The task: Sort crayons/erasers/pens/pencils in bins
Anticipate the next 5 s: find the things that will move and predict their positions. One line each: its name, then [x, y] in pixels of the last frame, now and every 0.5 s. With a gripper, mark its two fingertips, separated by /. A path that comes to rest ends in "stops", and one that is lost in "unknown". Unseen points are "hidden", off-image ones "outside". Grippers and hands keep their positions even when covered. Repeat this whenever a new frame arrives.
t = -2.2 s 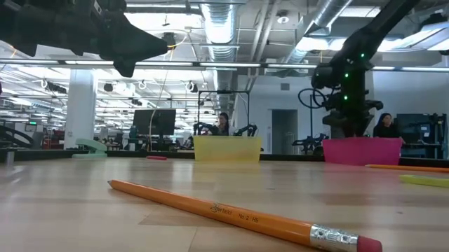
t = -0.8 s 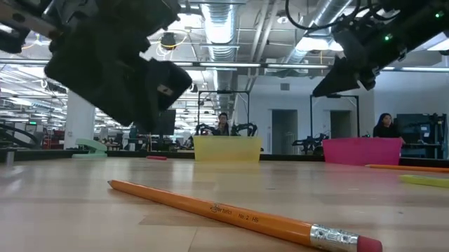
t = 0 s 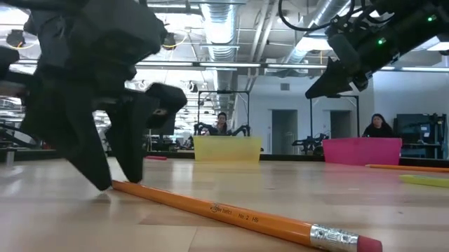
orange pencil: [246, 217] [246, 217] [227, 209] [194, 190] [180, 182] [180, 182] [180, 183] [178, 181] [177, 146] [195, 117] [222, 101]
robot's left gripper: [133, 185]/[107, 190] [135, 210]/[112, 216] [120, 203]/[118, 204] [145, 127]/[145, 127] [158, 125]/[153, 125] [170, 170]/[151, 175] [161, 203]/[150, 207] [160, 201]/[158, 202] [169, 148]/[168, 148] [199, 117]/[199, 117] [225, 102]/[225, 102]

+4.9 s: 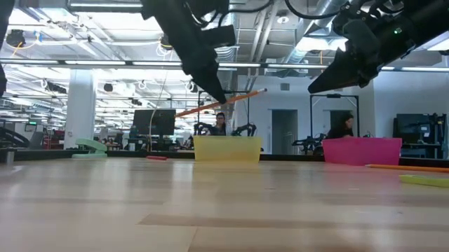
orange pencil: [221, 103] [228, 95] [230, 114] [232, 132] hidden hidden hidden hidden hidden hidden hidden
robot's left gripper: [223, 103]/[223, 103] [232, 92]/[232, 92] [233, 116]/[234, 116] [234, 137]/[234, 137] [231, 136]/[233, 136] [228, 115]/[228, 115] [213, 72]/[213, 72] [196, 58]/[196, 58] [197, 59]/[197, 59] stops
robot's right gripper: [309, 89]/[309, 89] [309, 88]/[309, 88] [308, 87]/[308, 87] [307, 86]/[307, 86] [307, 86]/[307, 86] [307, 85]/[307, 86] [312, 78]/[312, 78] [352, 108]/[352, 109] [419, 151]/[425, 152] [431, 163]/[440, 162] [439, 190]/outside

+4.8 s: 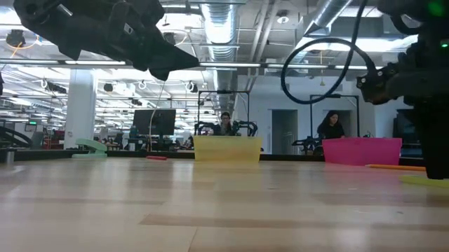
yellow eraser: [429, 181] [423, 175] [390, 159] [258, 91] [217, 58] [214, 48] [215, 47] [183, 46] [81, 39] hidden hidden
robot's left gripper: [197, 63]/[197, 63] [197, 62]/[197, 62] [197, 63]/[197, 63] [190, 58]/[185, 47] [198, 55]/[193, 40] [216, 49]/[211, 34] [218, 37]/[218, 35] [195, 43]/[194, 42] [102, 41]/[101, 39] outside outside
robot's right gripper: [441, 184]/outside [444, 191]/outside [416, 177]/[416, 177] [250, 92]/[250, 94] [216, 61]/[217, 63] [212, 53]/[213, 54] [212, 52]/[213, 54] [223, 69]/[229, 83] [223, 103]/[224, 103] [227, 100]/[227, 101] [226, 100]/[226, 100]

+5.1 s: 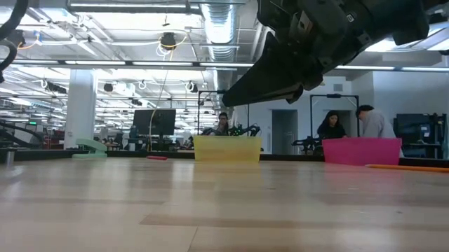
red crayon: [156, 157] [156, 157] [156, 157] [156, 157] [156, 157] [156, 157] [156, 157] [155, 157] [156, 147] [177, 129] [189, 121]
robot's left gripper: outside outside [79, 7]/[78, 6] [141, 110]/[141, 110] [162, 139]/[162, 139] [167, 149]/[163, 151] [162, 159]/[156, 161] [156, 164]/[155, 164] [158, 149]/[158, 149] [182, 125]/[182, 124] [199, 115]/[199, 114]
robot's right gripper: [226, 100]/[226, 100] [226, 100]/[226, 100] [221, 89]/[221, 90] [219, 90]/[219, 90] [222, 93]/[222, 94] [226, 101]/[226, 102] [226, 103]/[226, 103] [226, 104]/[226, 104] [228, 104]/[228, 104] [227, 111]/[227, 111] [210, 120]/[213, 124]

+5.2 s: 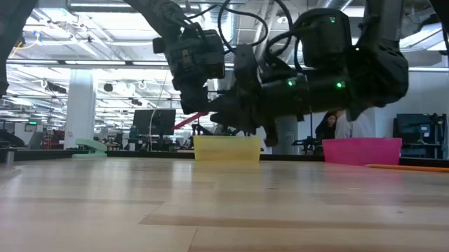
red crayon: [191, 120] [202, 111] [209, 109] [215, 113] [215, 113] [235, 83] [260, 46] [374, 20] hidden hidden hidden
robot's left gripper: [203, 113]/[203, 112] [218, 103]/[219, 103] [228, 98]/[228, 98] [231, 96]/[231, 94] [225, 95]/[225, 87] [206, 56]/[205, 55] [185, 49]/[184, 49] [182, 45]/[182, 44] [182, 45]/[182, 45] [182, 47]/[182, 47] [181, 53]/[181, 52]
robot's right gripper: [207, 108]/[213, 117] [209, 107]/[218, 118] [209, 98]/[217, 109] [213, 103]/[214, 105] [212, 103]/[213, 105] [205, 72]/[205, 73] [242, 33]/[242, 35] outside outside outside outside

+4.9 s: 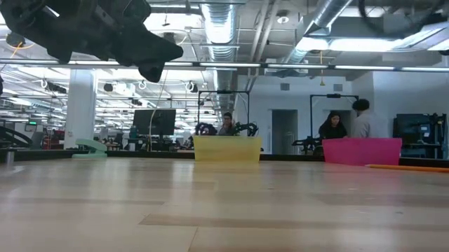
orange pencil: [411, 168] [411, 168] [411, 168] [411, 168] [410, 168] [407, 168] [360, 153] [304, 128] [243, 78] [239, 53] [236, 33]
robot's left gripper: [181, 52]/[181, 51] [183, 59]/[183, 58] [184, 60]/[183, 59] [182, 64]/[182, 64] [181, 67]/[181, 66] [182, 69]/[182, 69] [182, 74]/[181, 71] [187, 97]/[184, 92] [208, 73]/[205, 86] [218, 37]/[218, 55] [231, 25]/[231, 44]
robot's right gripper: outside outside [384, 141]/[386, 141] [381, 162]/[385, 160] [387, 172]/[390, 171] [379, 171]/[380, 170] [319, 146]/[320, 147] [268, 109]/[268, 109] [230, 63]/[230, 64] [221, 34]/[221, 35] [218, 26]/[219, 28]

